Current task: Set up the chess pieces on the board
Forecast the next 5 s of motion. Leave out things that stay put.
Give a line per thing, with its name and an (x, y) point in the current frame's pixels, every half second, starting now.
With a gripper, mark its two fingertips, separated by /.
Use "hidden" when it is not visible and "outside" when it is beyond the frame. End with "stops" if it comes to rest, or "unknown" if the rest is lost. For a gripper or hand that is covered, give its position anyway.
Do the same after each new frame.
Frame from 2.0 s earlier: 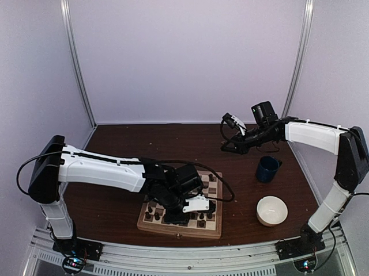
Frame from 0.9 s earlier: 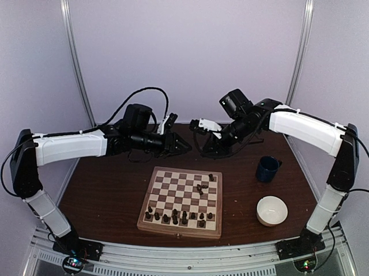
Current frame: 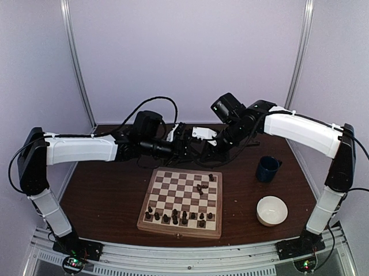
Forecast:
dark chess pawn: hidden hidden hidden (197, 145) (198, 138) (198, 135) (197, 136) (197, 136) (197, 137) (193, 144) (183, 164)
left gripper: (197, 155)/(196, 157) (198, 156)/(197, 158) (198, 156)/(197, 158) (196, 147)/(195, 148) (195, 137)/(195, 138) (195, 134)/(195, 136) (195, 134)/(195, 136) (195, 135)/(195, 137) (195, 135)/(195, 137) (186, 134)/(186, 139) (161, 135)/(160, 141)
right gripper: (197, 157)/(200, 162) (197, 159)/(199, 163) (197, 159)/(199, 163) (208, 140)/(209, 143) (206, 133)/(207, 137) (200, 131)/(201, 136) (199, 132)/(200, 137) (197, 135)/(198, 138) (196, 137)/(197, 139) (193, 143)/(193, 146) (183, 163)/(184, 165)

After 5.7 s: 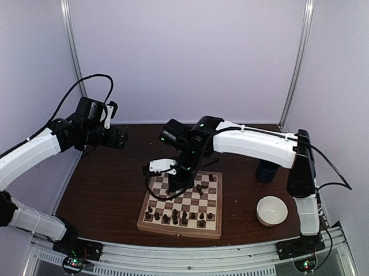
dark chess pawn: (168, 191) (168, 203) (167, 211) stops
left gripper: (127, 136)/(125, 144) (128, 135)/(126, 143) (129, 135)/(126, 143) (129, 135)/(127, 143) (129, 135)/(127, 143) (130, 135)/(127, 143) (130, 136)/(127, 143) (135, 140)/(133, 146) (141, 144)/(138, 149) (147, 149)/(144, 152) (147, 147)/(144, 150)
right gripper: (169, 190)/(171, 191) (167, 201)/(170, 202) (166, 208)/(169, 209) (166, 210)/(169, 210) (166, 208)/(171, 209) (167, 207)/(172, 208) (167, 205)/(173, 206) (178, 199)/(183, 201) (190, 192)/(194, 195) (201, 186)/(204, 190) (198, 188)/(200, 191)

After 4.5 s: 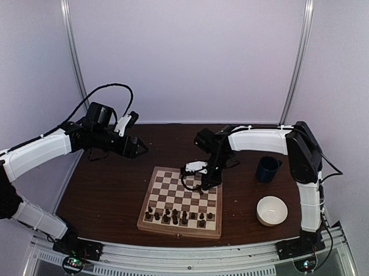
dark chess rook: (200, 191) (194, 193) (189, 183) (188, 170) (188, 159) (188, 147) (188, 142) (187, 143) (189, 142) (201, 148) (214, 195)
dark chess bishop: (203, 186) (196, 187) (191, 178) (190, 165) (191, 155) (191, 144) (191, 139) (192, 140) (197, 140) (218, 139) hidden
left gripper: (148, 149)/(145, 152) (147, 146)/(144, 150) (157, 155)/(153, 159) (168, 157)/(164, 162) (177, 153)/(174, 157) (186, 149)/(185, 153) (189, 147)/(189, 150) (187, 148)/(187, 150) (187, 145)/(187, 147) (199, 149)/(198, 151) (212, 194)/(210, 196)
right gripper: (202, 186)/(205, 189) (197, 188)/(199, 191) (194, 180)/(195, 182) (193, 169)/(194, 171) (193, 158)/(194, 160) (193, 148)/(194, 150) (193, 144)/(194, 146) (194, 144)/(195, 147) (199, 144)/(200, 147) (220, 142)/(221, 144) (228, 142)/(229, 145)

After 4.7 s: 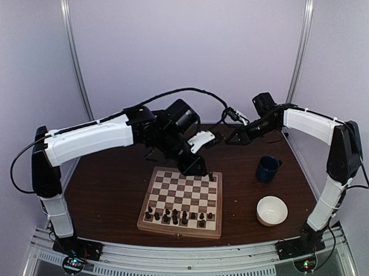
dark chess rook: (210, 174) (216, 210) hidden hidden hidden hidden hidden (209, 224) stops
dark chess bishop: (224, 139) hidden (228, 140) (228, 140) (228, 140) (228, 140) (228, 140) (229, 138) (213, 138) (199, 147) (196, 151)
left gripper: (207, 173)/(205, 175) (215, 208)/(213, 210) (211, 220)/(208, 221) (209, 224)/(206, 225) (209, 225)/(206, 225) (210, 225)/(205, 226) (211, 225)/(204, 226) (206, 197)/(198, 200) (193, 155)/(188, 159) (194, 146)/(190, 151) (196, 147)/(192, 152)
right gripper: (225, 141)/(227, 144) (230, 143)/(231, 145) (229, 144)/(230, 146) (229, 144)/(230, 146) (229, 144)/(230, 146) (229, 144)/(230, 146) (229, 144)/(230, 146) (230, 142)/(231, 144) (215, 142)/(216, 144) (202, 150)/(204, 153) (199, 154)/(200, 157)

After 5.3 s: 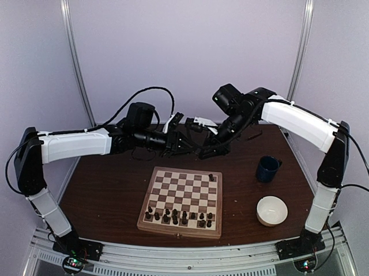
dark chess bishop: (195, 152) (196, 148) (199, 141) (200, 136) (199, 135) (199, 135) (199, 133) (200, 132) (198, 173) (195, 212) (193, 220)
left gripper: (197, 148)/(193, 153) (196, 146)/(194, 150) (195, 138)/(195, 141) (195, 133)/(195, 136) (196, 133)/(196, 135) (196, 133)/(195, 136) (192, 130)/(191, 134) (183, 126)/(180, 131) (144, 133)/(141, 140) (134, 126)/(131, 134) (133, 125)/(130, 133)
right gripper: (198, 155)/(199, 158) (199, 150)/(200, 153) (201, 141)/(202, 144) (202, 134)/(202, 137) (200, 133)/(201, 136) (199, 134)/(200, 136) (202, 132)/(202, 134) (205, 131)/(206, 133) (201, 170)/(203, 172) (195, 210)/(198, 211) (191, 218)/(194, 218)

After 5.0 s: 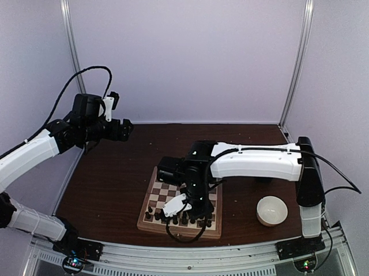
left gripper: (133, 125)/(130, 133) (133, 125)/(130, 133) (134, 125)/(131, 133) (135, 125)/(132, 133) (135, 125)/(132, 133) (135, 126)/(132, 133) (137, 129)/(134, 136) (140, 134)/(137, 140) (145, 135)/(142, 140) stops
right gripper: (191, 218)/(194, 219) (191, 221)/(194, 222) (191, 222)/(194, 223) (190, 223)/(195, 223) (189, 222)/(195, 223) (189, 222)/(195, 223) (197, 195)/(203, 196) (208, 166)/(213, 168) (213, 175)/(218, 176) (210, 169)/(215, 171) (213, 167)/(218, 169)

